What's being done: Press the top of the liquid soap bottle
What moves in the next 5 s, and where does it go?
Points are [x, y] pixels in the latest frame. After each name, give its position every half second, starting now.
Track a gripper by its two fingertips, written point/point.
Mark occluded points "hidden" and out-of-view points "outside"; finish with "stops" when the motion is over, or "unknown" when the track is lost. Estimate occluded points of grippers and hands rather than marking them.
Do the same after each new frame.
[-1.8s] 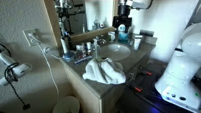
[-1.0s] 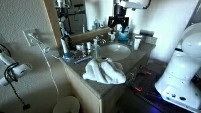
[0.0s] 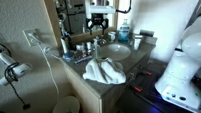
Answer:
gripper: [102, 34]/[91, 34] [95, 35]/[91, 35] [92, 35]/[92, 35] [94, 36]/[93, 36] [94, 37]/[94, 37] [95, 38]/[94, 38] [95, 39]/[95, 39] stops

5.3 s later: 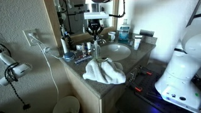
gripper: [95, 40]/[95, 40] [95, 41]/[95, 41] [95, 41]/[95, 41] [95, 41]/[95, 41] [95, 40]/[95, 40] [95, 40]/[95, 40] [95, 39]/[94, 40] [94, 38]/[93, 38] [93, 34]/[92, 34] [93, 27]/[92, 27] [94, 16]/[94, 16]

